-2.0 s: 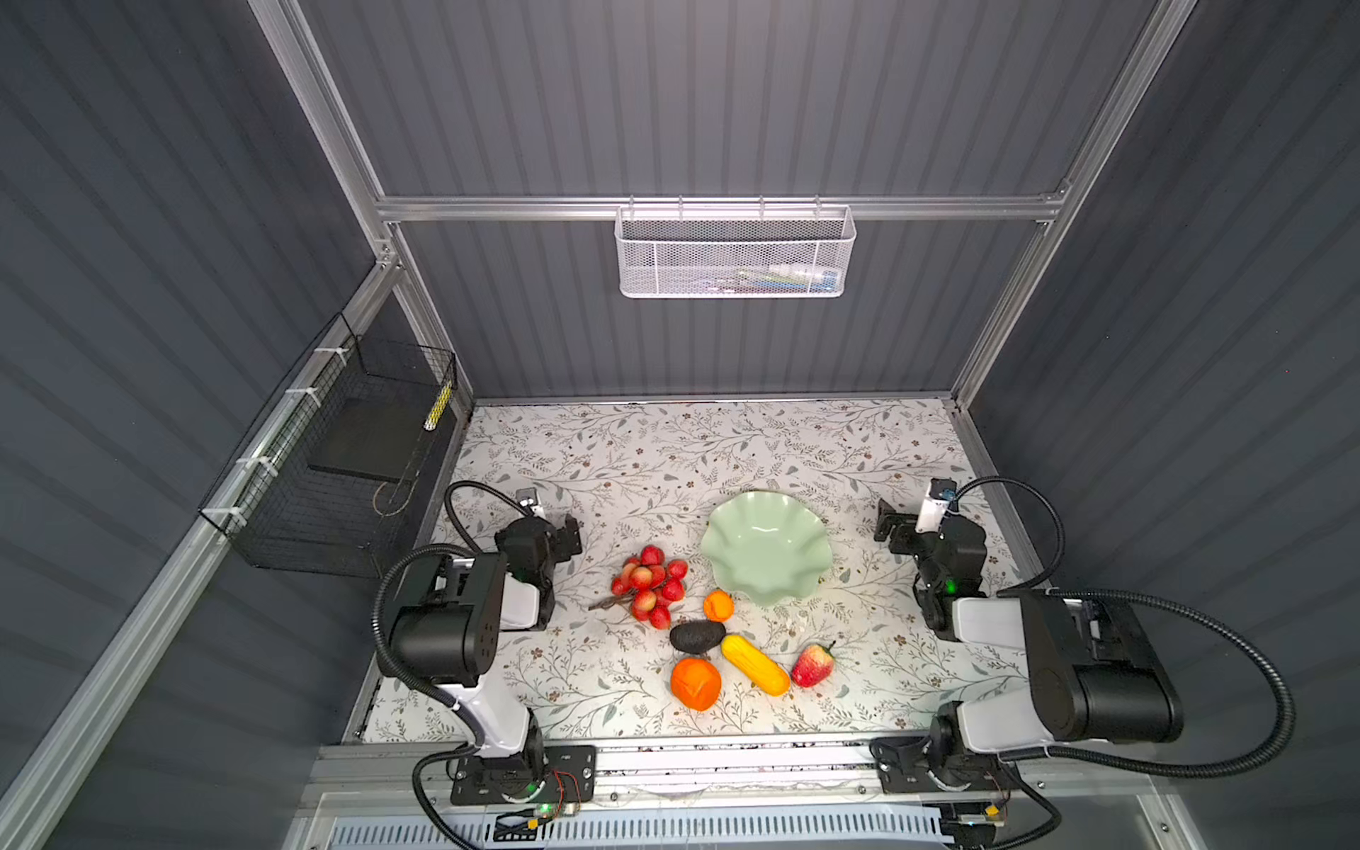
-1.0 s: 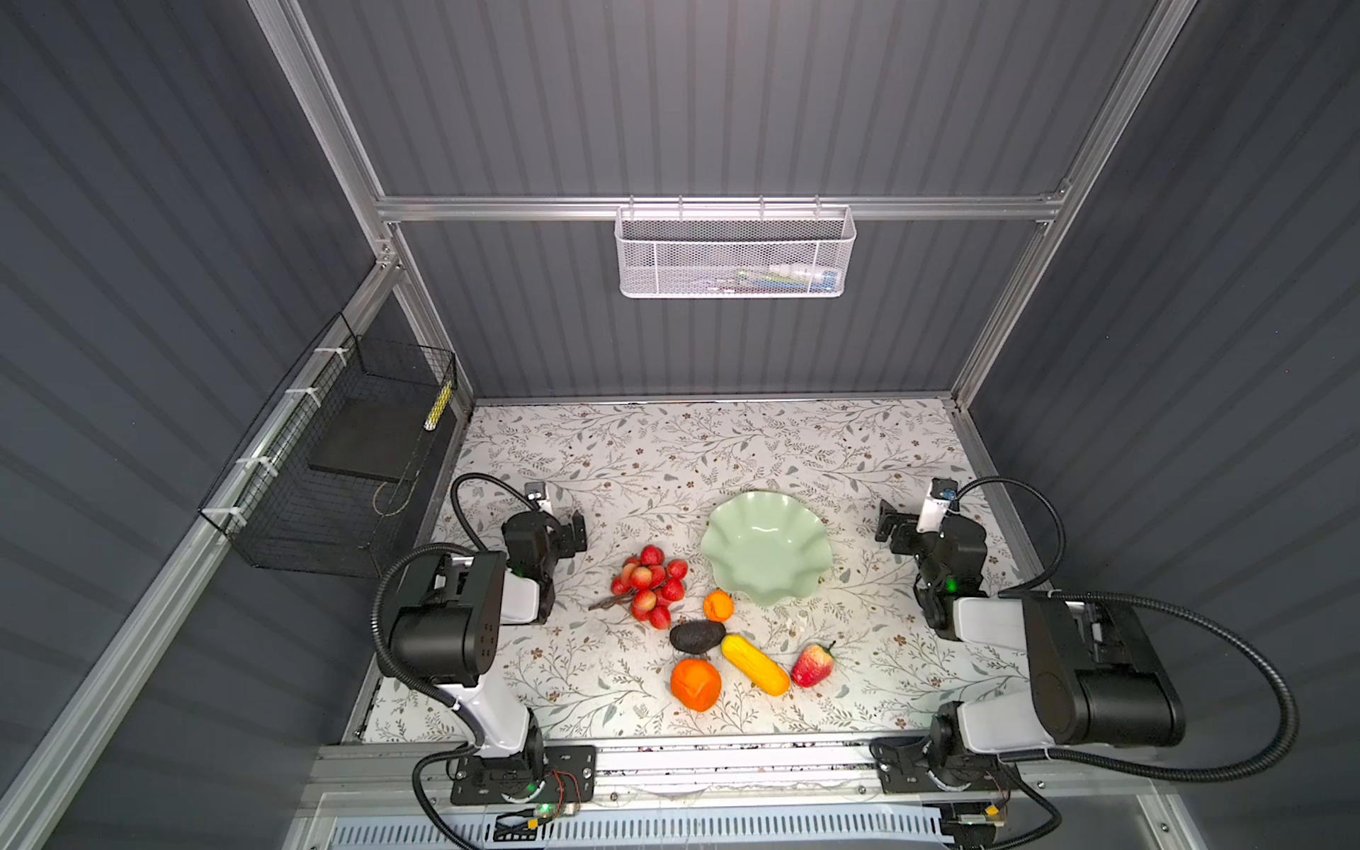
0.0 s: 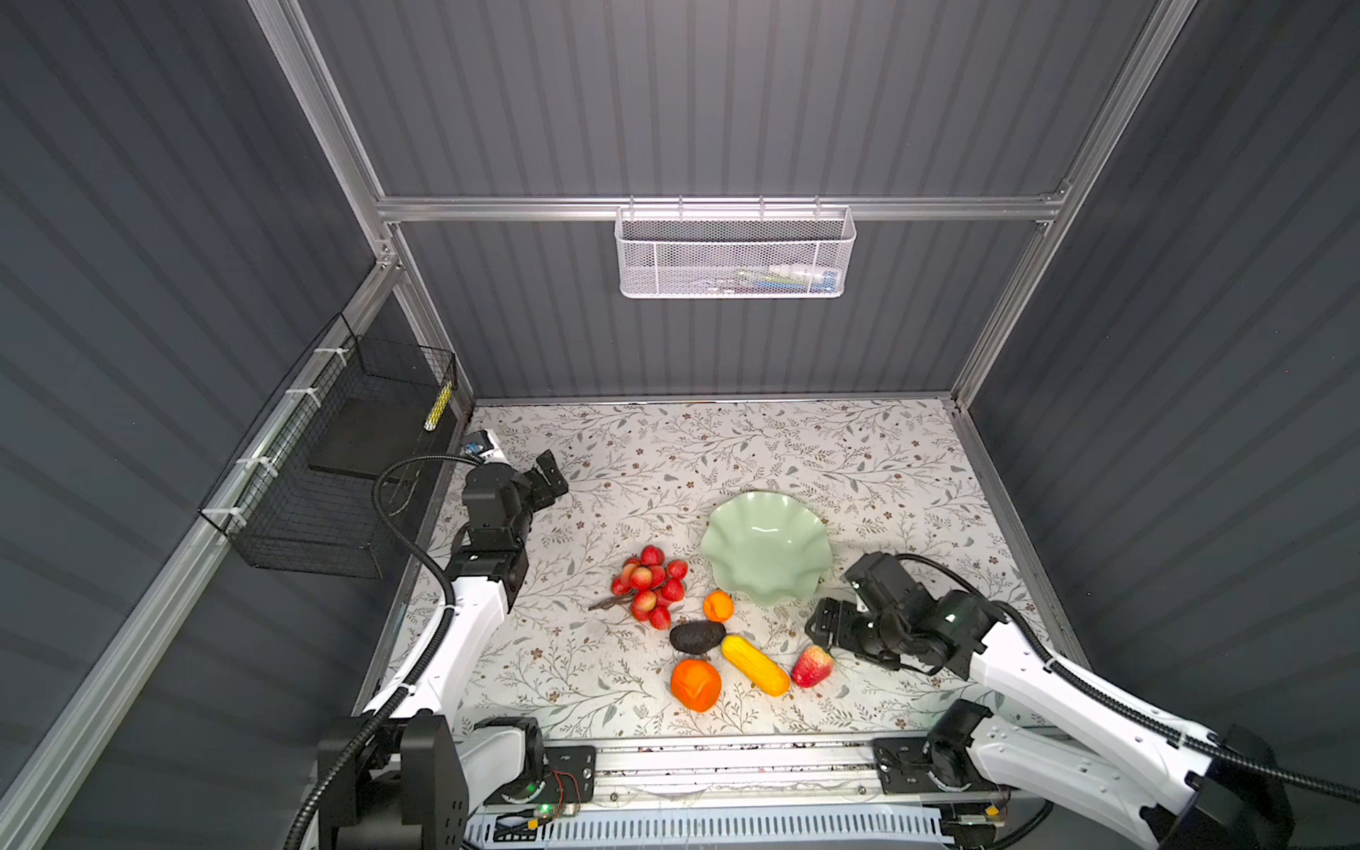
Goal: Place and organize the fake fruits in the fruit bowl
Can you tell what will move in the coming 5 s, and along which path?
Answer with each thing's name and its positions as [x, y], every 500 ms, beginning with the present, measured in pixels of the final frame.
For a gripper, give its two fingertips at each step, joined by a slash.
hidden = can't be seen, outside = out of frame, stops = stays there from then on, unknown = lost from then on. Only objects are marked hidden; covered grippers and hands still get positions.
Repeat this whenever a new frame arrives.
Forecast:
red apple: [812, 665] [810, 667] [818, 623] hidden [750, 535] stops
large orange: [695, 682] [695, 682] [695, 682] [695, 682] [695, 682] [695, 682] [695, 682] [695, 682] [697, 684] [709, 642] [742, 593]
robot's left gripper: [500, 475]/[551, 453] [501, 480]/[551, 458] [498, 483]/[549, 460] [507, 493]/[557, 472] [529, 511]/[576, 495] [580, 541]/[620, 535] [618, 606]/[658, 604] [656, 632]/[700, 641] [665, 664]/[715, 680] [676, 672]/[706, 685] [743, 565]/[770, 583]
robot's right gripper: [805, 624]/[848, 639] [790, 656]/[823, 668] [807, 612]/[831, 618] [764, 548]/[787, 547] [738, 530]/[762, 529] [740, 508]/[780, 507] [776, 460]/[825, 463] [792, 461]/[841, 466] [797, 462]/[846, 468] [801, 466]/[850, 473] [824, 481]/[873, 489]

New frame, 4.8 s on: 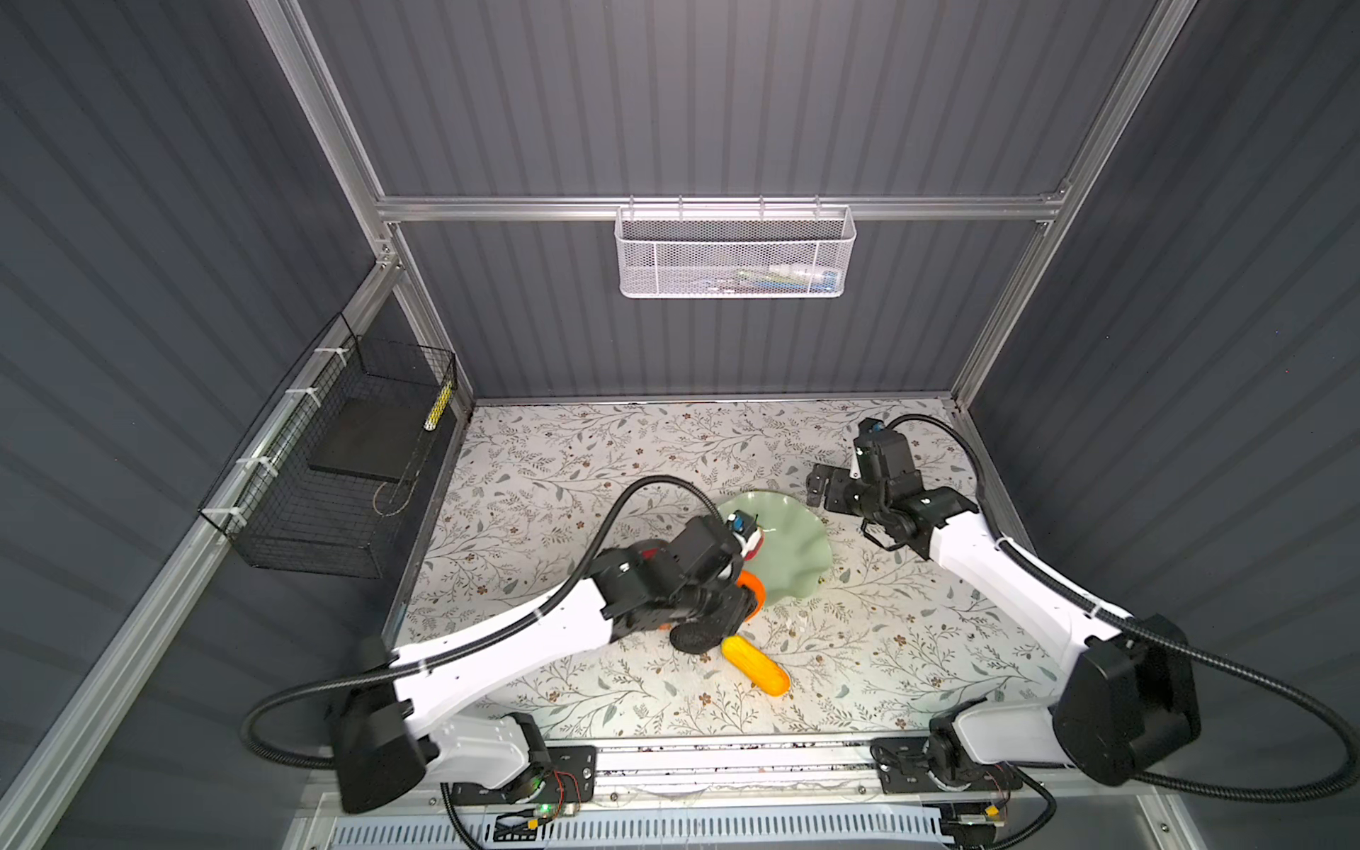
large orange: [742, 593] hidden [769, 559] [769, 559] [769, 559] [769, 559] [769, 559] [764, 567] stops
long yellow fruit: [754, 665] [754, 665] [754, 665] [758, 663] [758, 661] [773, 604] [789, 547] stops
robot's left gripper: [722, 584]/[751, 604] [763, 551]/[789, 568] [760, 520]/[805, 546] [622, 453]/[682, 456] [551, 499]/[610, 487] [571, 502]/[628, 495] [623, 523]/[671, 533] [677, 570]/[714, 593] [685, 613]/[717, 645] [693, 636]/[711, 656] [709, 575]/[730, 594]
robot's right gripper: [809, 477]/[858, 484] [845, 507]/[897, 515] [828, 559]/[872, 559] [751, 656]/[785, 633] [738, 660]/[751, 648] [784, 584]/[800, 578] [785, 518]/[802, 515] [773, 515]/[810, 508] [793, 471]/[846, 467] [805, 471]/[858, 469] [812, 469]/[864, 471]

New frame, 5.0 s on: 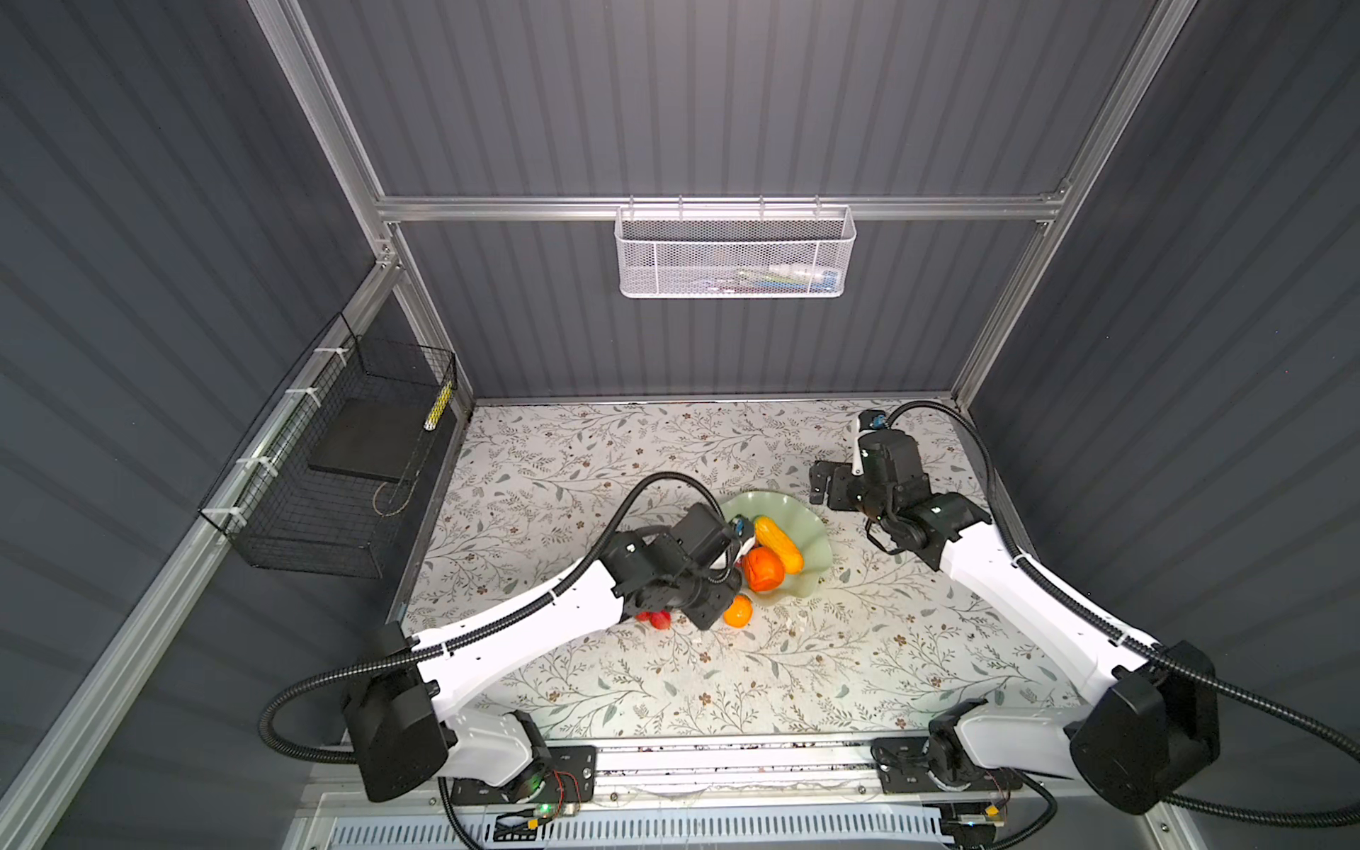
small orange: [737, 610] [741, 610] [744, 610] [744, 610] [744, 610] hidden [744, 610] [741, 611] [735, 612] [737, 580] hidden
robot's left gripper: [706, 583]/[726, 603] [722, 513]/[743, 525] [723, 504]/[757, 523] [699, 445]/[753, 464] [584, 481]/[644, 483] [553, 502]/[615, 497] [548, 508]/[610, 503] [545, 516]/[607, 510] [539, 519]/[602, 513] [533, 532]/[596, 524] [548, 575]/[605, 559]
robot's right gripper: [812, 469]/[864, 471] [826, 473]/[878, 478] [827, 477]/[878, 481] [811, 480]/[860, 483] [743, 586]/[782, 583] [723, 618]/[762, 618] [718, 607]/[757, 609] [718, 598]/[755, 600] [717, 602]/[744, 603] [715, 600]/[736, 599] [784, 501]/[804, 503]

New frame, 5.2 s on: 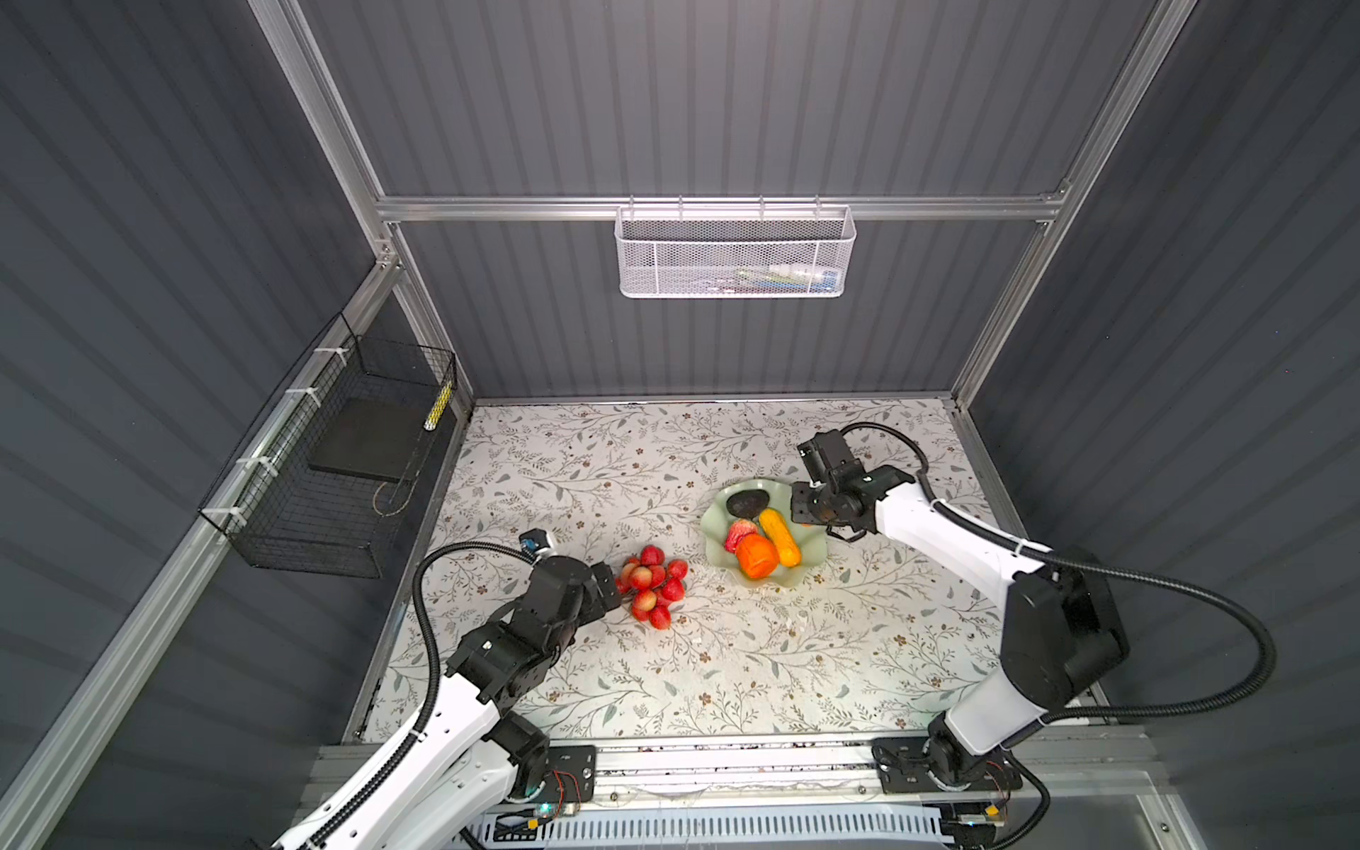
bunch of red lychees: [648, 586] [648, 586] [648, 586] [648, 586] [650, 586] [649, 602] [655, 592] [695, 537] [743, 533] [767, 531] [765, 531]
robot's left gripper: [556, 592]/[609, 571] [582, 618]/[622, 587] [597, 620]/[616, 592] [604, 614]/[618, 590] [601, 606]/[612, 587] [607, 596]/[611, 590] [617, 570]/[619, 567] [672, 482]/[675, 481] [744, 484]/[747, 483] [747, 490]/[771, 482] [676, 455]/[726, 457]
robot's right gripper: [794, 501]/[814, 502] [781, 494]/[820, 494] [791, 465]/[842, 465] [796, 471]/[847, 470] [797, 471]/[848, 471] [798, 472]/[849, 472] [799, 471]/[850, 472] [813, 469]/[864, 472] [842, 472]/[892, 482] [842, 475]/[892, 485] [891, 485]/[945, 501]

